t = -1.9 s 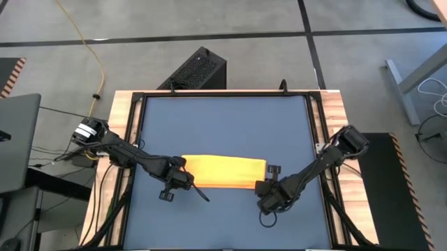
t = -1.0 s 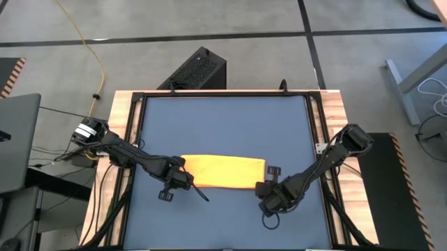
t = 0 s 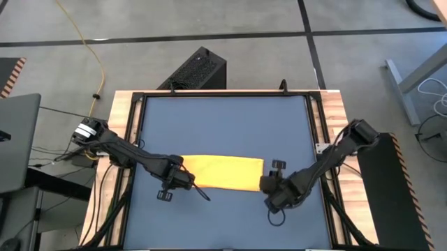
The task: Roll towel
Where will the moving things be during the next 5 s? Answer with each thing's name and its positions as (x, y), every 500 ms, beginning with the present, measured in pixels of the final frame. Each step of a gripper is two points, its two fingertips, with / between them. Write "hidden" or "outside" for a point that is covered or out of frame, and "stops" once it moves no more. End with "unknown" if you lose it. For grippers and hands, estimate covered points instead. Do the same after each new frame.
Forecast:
yellow towel: (220, 172) (220, 172) (220, 172) (220, 172) (220, 172) (219, 146) (219, 146) (220, 185) stops
robot's left gripper: (175, 181)/(174, 183) (189, 158)/(189, 161) (189, 154)/(188, 161) (185, 156)/(184, 162) (182, 162)/(182, 162) (184, 146)/(184, 146) (183, 161)/(183, 161) (184, 200)/(184, 200) (179, 191)/(178, 195) (183, 181)/(183, 185) (182, 176)/(182, 180)
robot's right gripper: (265, 182)/(266, 175) (259, 159)/(261, 153) (258, 161)/(259, 155) (258, 162)/(259, 156) (260, 160)/(260, 160) (263, 137)/(263, 137) (262, 156)/(262, 156) (262, 199)/(262, 199) (264, 202)/(264, 194) (247, 182)/(246, 178) (247, 175)/(247, 175)

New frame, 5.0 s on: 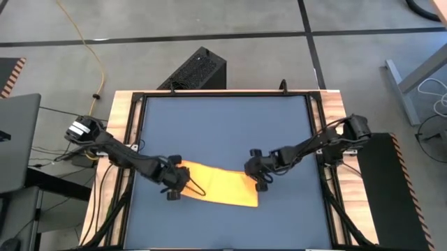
yellow towel: (217, 185) (215, 181) (214, 178) (214, 178) (214, 178) (218, 175) (229, 169) (236, 166) stops
robot's left gripper: (182, 176)/(182, 180) (192, 149)/(192, 153) (204, 161)/(204, 165) (200, 173)/(200, 177) (211, 174)/(211, 179) (206, 182)/(205, 187) (203, 181)/(202, 186) (220, 194)/(218, 199) (223, 199)/(221, 206) (216, 199)/(214, 205) (209, 196)/(208, 202)
robot's right gripper: (247, 175)/(247, 175) (256, 199)/(256, 198) (237, 186)/(237, 185) (213, 166)/(213, 166) (207, 152)/(207, 151) (217, 154)/(217, 154) (246, 149)/(246, 149) (246, 160)/(247, 158) (251, 176)/(252, 174) (249, 154)/(250, 153) (251, 143)/(252, 142)

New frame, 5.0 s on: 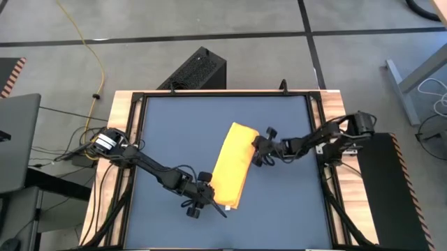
robot's right gripper: (251, 143)/(252, 142) (252, 140)/(253, 139) (246, 150)/(246, 148) (240, 195)/(240, 192) (232, 207)/(232, 198) (230, 202)/(230, 193) (232, 203)/(232, 202) (233, 200)/(233, 200) (236, 204)/(236, 204) (240, 210)/(239, 208) (240, 213)/(239, 208)

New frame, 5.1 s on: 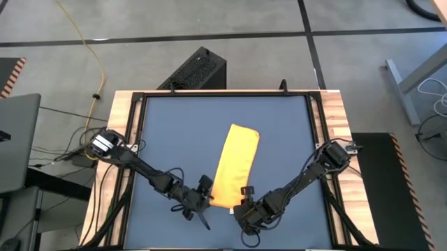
yellow towel: (234, 167) (233, 171) (231, 174) (230, 176) stops
robot's left gripper: (214, 197)/(211, 203) (209, 202)/(208, 202) (204, 208)/(204, 208) (201, 208)/(201, 208) (205, 209)/(205, 210) (208, 206)/(204, 211) (209, 208)/(205, 213) (210, 210)/(208, 212) (206, 216)/(206, 216) (205, 212)/(205, 212) (205, 210)/(205, 210)
robot's right gripper: (240, 213)/(239, 208) (241, 209)/(241, 208) (240, 217)/(240, 217) (238, 220)/(238, 219) (236, 219)/(237, 219) (236, 220)/(237, 219) (236, 220)/(237, 219) (236, 220)/(237, 220) (237, 221)/(237, 220) (237, 221)/(238, 220) (239, 223)/(241, 217)

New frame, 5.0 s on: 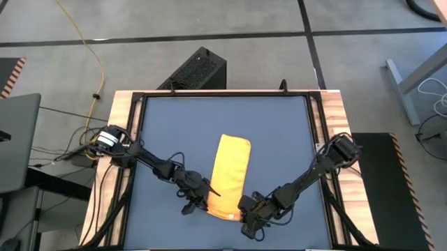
robot's left gripper: (205, 210)/(205, 210) (206, 208)/(206, 208) (206, 207)/(206, 207) (205, 208)/(205, 208) (204, 209)/(204, 209) (209, 204)/(209, 204) (206, 205)/(205, 208) (203, 201)/(202, 205) (205, 198)/(203, 203) (208, 213)/(205, 218) (211, 213)/(207, 218)
robot's right gripper: (239, 223)/(241, 217) (237, 230)/(237, 223) (237, 225)/(237, 217) (237, 222)/(237, 214) (240, 216)/(240, 215) (245, 215)/(245, 214) (244, 215)/(244, 215) stops

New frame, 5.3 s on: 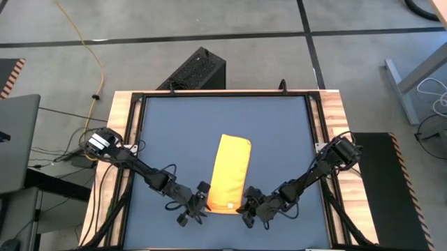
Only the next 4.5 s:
robot's left gripper: (211, 211)/(208, 216) (211, 206)/(208, 211) (210, 205)/(207, 210) (210, 204)/(207, 209) (208, 215)/(204, 219) (216, 217)/(212, 222) (218, 215)/(218, 217) (216, 214)/(216, 214) (214, 206)/(214, 206) (214, 205)/(214, 205)
robot's right gripper: (241, 214)/(241, 214) (241, 214)/(241, 214) (240, 216)/(242, 213) (242, 217)/(246, 210) (241, 215)/(246, 208) (241, 215)/(246, 208) (242, 215)/(247, 209) (246, 213)/(247, 213) (247, 216)/(249, 214) (248, 228)/(247, 219)

